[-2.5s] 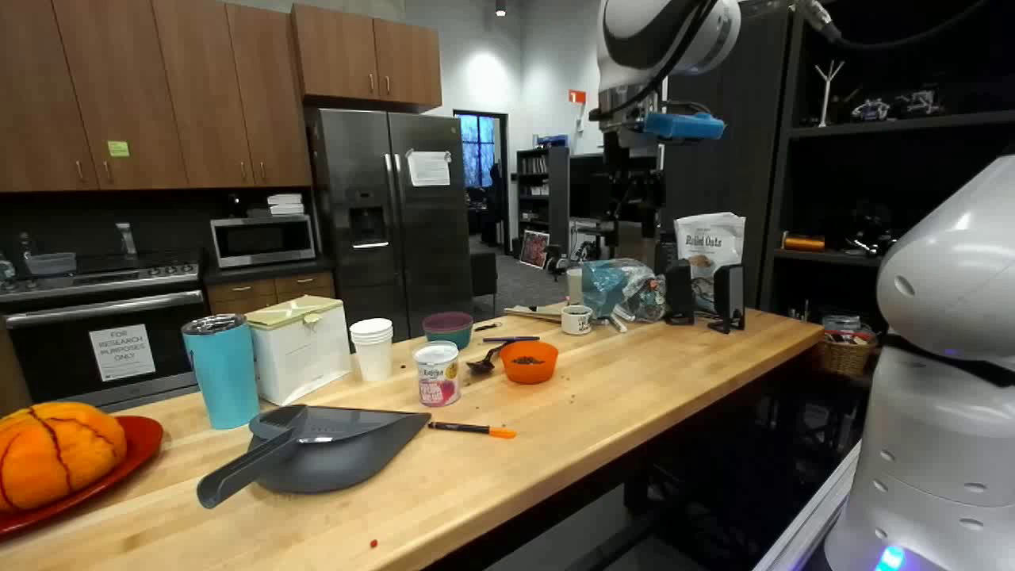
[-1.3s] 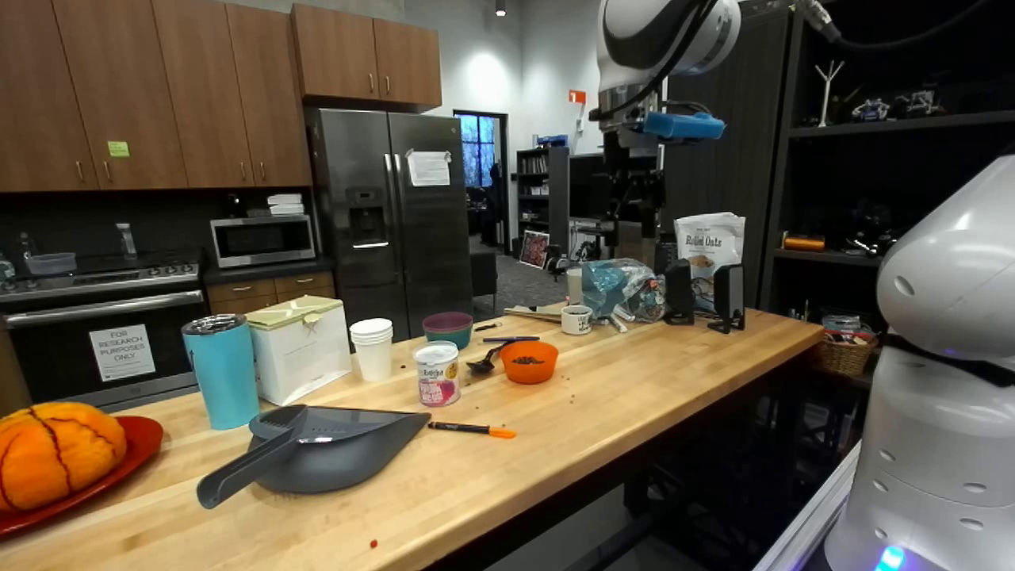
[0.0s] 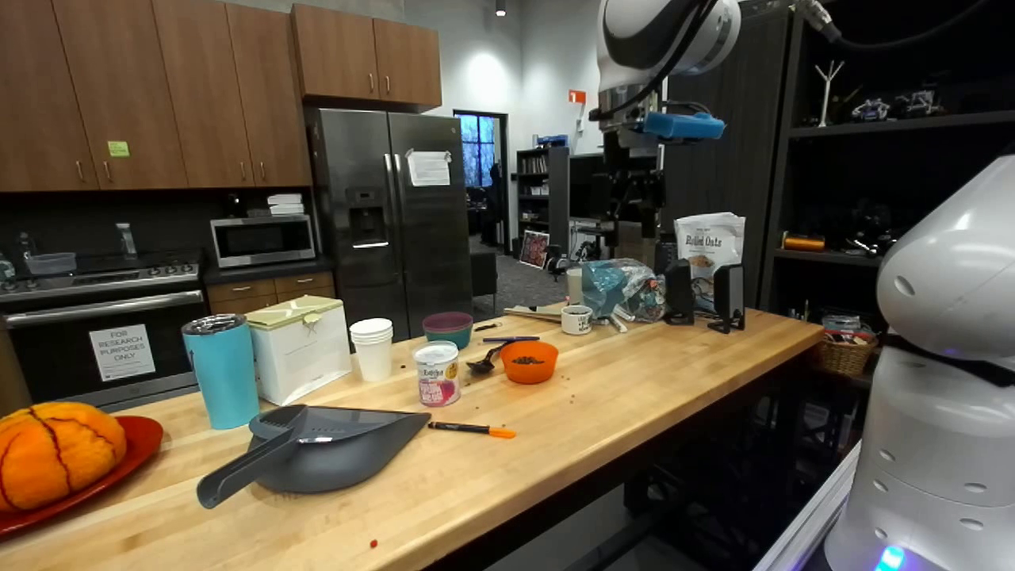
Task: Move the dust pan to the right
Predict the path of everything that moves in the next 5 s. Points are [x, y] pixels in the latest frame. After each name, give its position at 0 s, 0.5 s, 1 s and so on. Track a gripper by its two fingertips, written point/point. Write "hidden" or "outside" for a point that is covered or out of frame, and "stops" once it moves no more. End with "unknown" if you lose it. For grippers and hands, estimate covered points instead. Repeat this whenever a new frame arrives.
gripper: [645, 241]/[612, 250] [645, 241]/[612, 250] [645, 241]/[612, 250] [642, 237]/[610, 246] [607, 221]/[587, 231] [557, 258]/[551, 268] [547, 273]/[544, 283] [545, 273]/[543, 284] [508, 265]/[523, 277] [443, 290]/[474, 301] [343, 341]/[384, 355]

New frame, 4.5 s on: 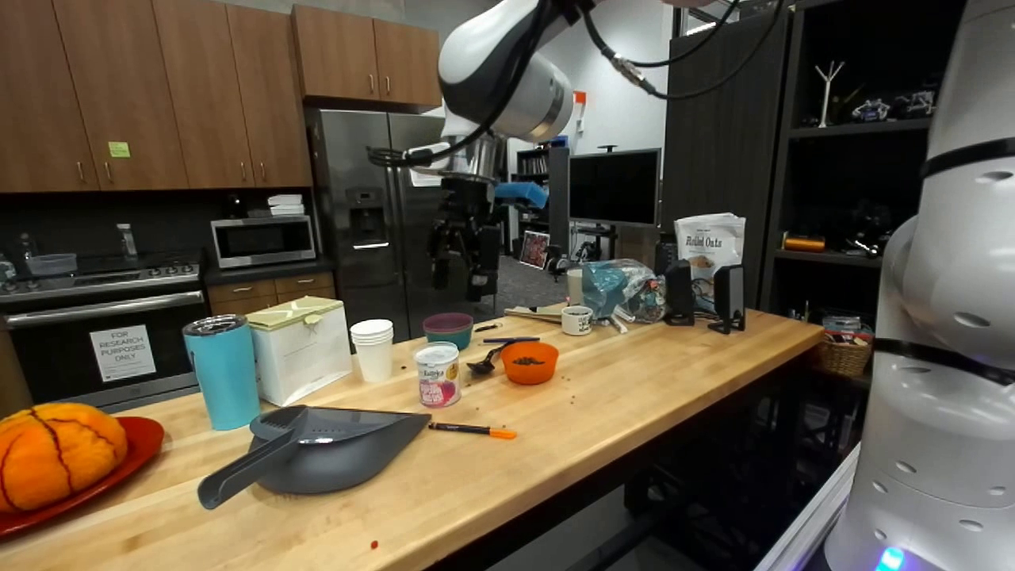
gripper: [437, 293]/[469, 304] [339, 344]/[381, 358] [332, 347]/[373, 361] [329, 351]/[370, 365] [278, 387]/[326, 404] [229, 434]/[292, 446] [204, 445]/[272, 454] [192, 467]/[265, 471] [190, 493]/[266, 494] [201, 506]/[267, 506] [214, 521]/[240, 521]

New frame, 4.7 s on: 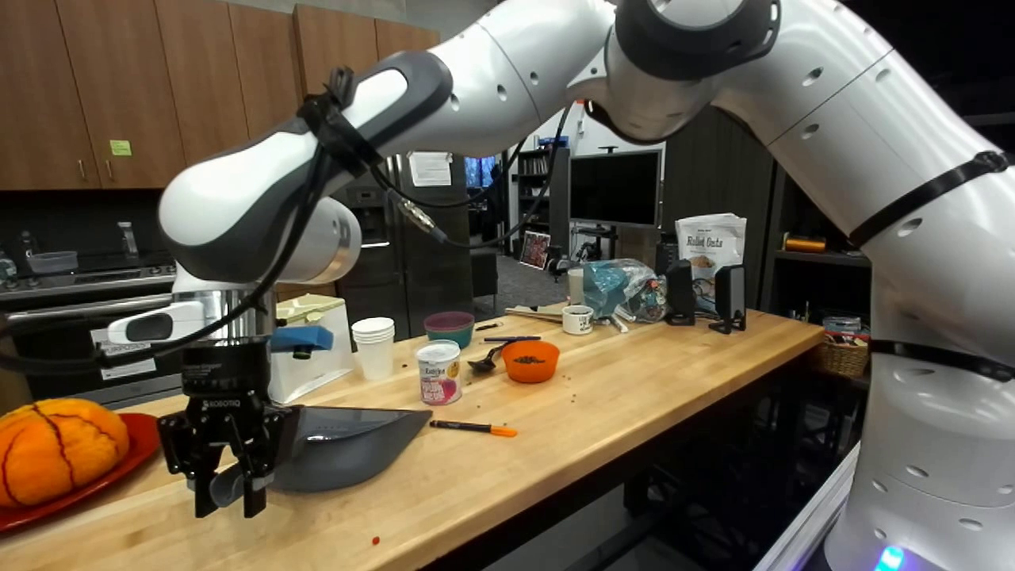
gray dustpan: [322, 450] [323, 452] [323, 452] [323, 452] [323, 452] [325, 452] [328, 452] [326, 455] [323, 457] [347, 446] [370, 437]
black marker with orange cap: [473, 428] [473, 428] [473, 428] [473, 428] [473, 428] [473, 428] [517, 435] stops
gripper: [208, 515]/[254, 515] [208, 521]/[245, 521] [190, 511]/[266, 510] [203, 497]/[278, 496] [213, 491]/[284, 491] [236, 495]/[276, 495] [246, 495]/[270, 495] [242, 497]/[267, 497] [230, 483]/[257, 482] [263, 466]/[287, 464] [280, 454]/[303, 451]

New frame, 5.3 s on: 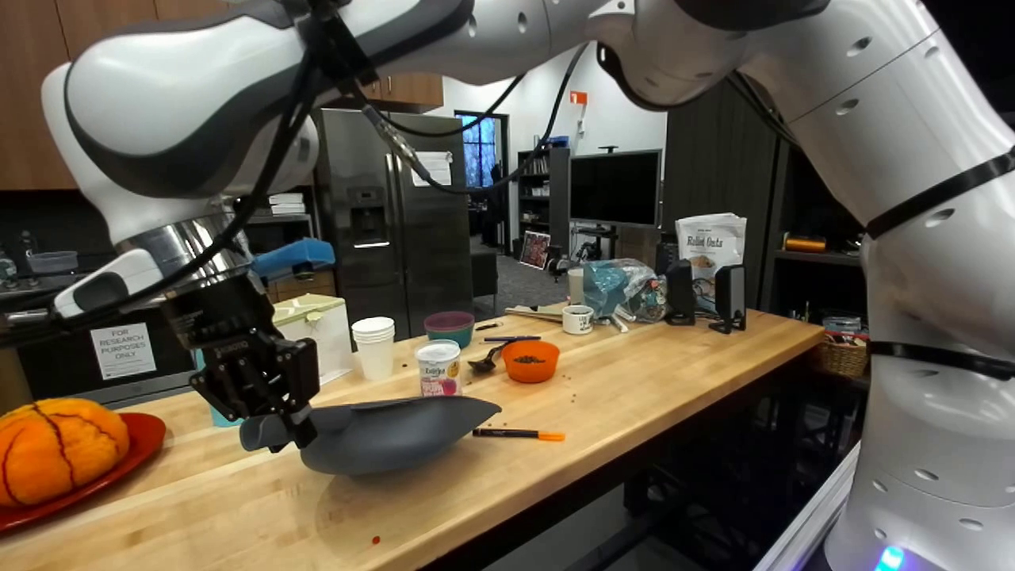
gray dustpan: [376, 435] [386, 430] [392, 425] [405, 391] [430, 355] [469, 330] [517, 314] [590, 322] [638, 318] [658, 291] [631, 265]
gripper: [284, 449]/[307, 445] [290, 441]/[313, 436] [295, 438]/[318, 432] [312, 402]/[333, 396] [332, 359]/[351, 354] [361, 328]/[378, 324] [423, 309]/[438, 306] [491, 317]/[506, 314] [550, 317]/[567, 316] [583, 275]/[601, 274] [582, 243]/[599, 245]

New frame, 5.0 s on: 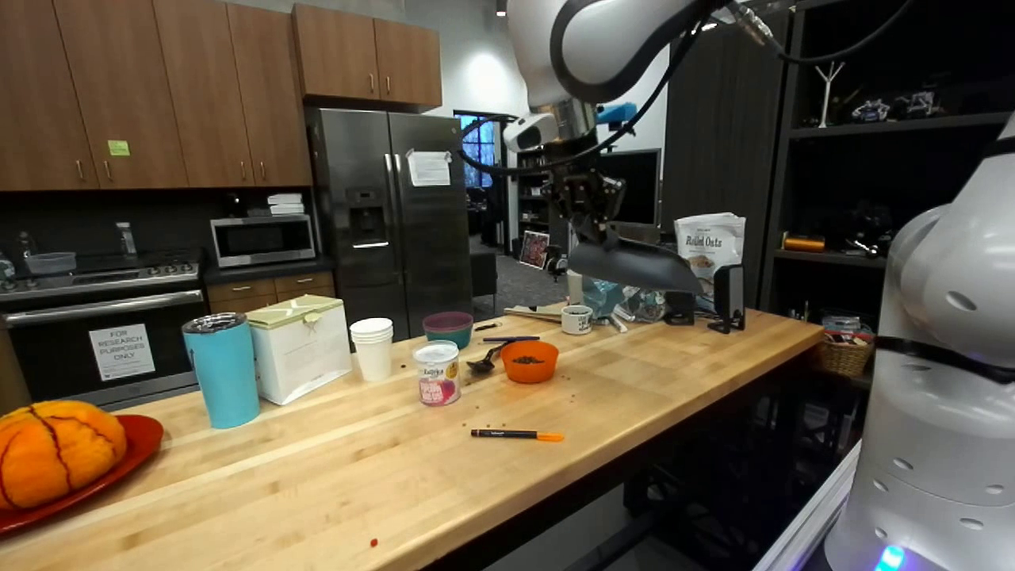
gray dustpan: [631, 265] [604, 283] [598, 297] [603, 319] [620, 335] [641, 342] [655, 341] [662, 330] [657, 319] [662, 326] [666, 328]
gripper: [582, 243]/[599, 245] [569, 255]/[584, 258] [564, 270]/[580, 273] [568, 291]/[585, 295] [581, 314]/[597, 318] [601, 321]/[617, 325] [612, 317]/[628, 321] [624, 299]/[640, 302] [619, 294]/[635, 296] [624, 304]/[639, 305] [626, 310]/[642, 311]

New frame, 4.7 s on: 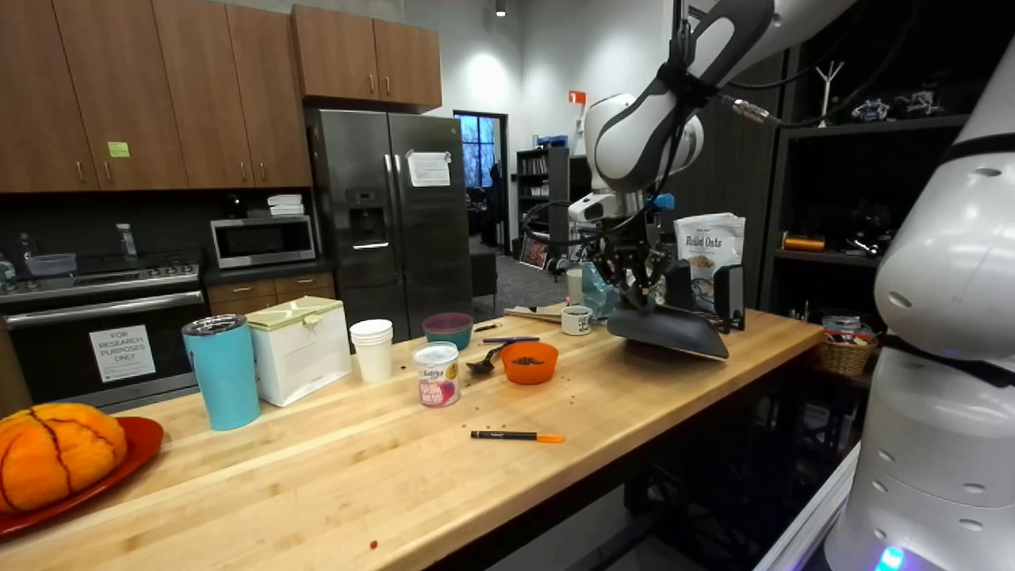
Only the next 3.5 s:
gray dustpan: [665, 328] [667, 328] [677, 331] [687, 333] [683, 343] stops
gripper: [626, 306]/[641, 307] [627, 311]/[643, 312] [641, 313]/[656, 315] [644, 321]/[658, 322] [636, 327]/[658, 329] [627, 327]/[669, 331] [612, 285]/[657, 287] [511, 247]/[560, 253]

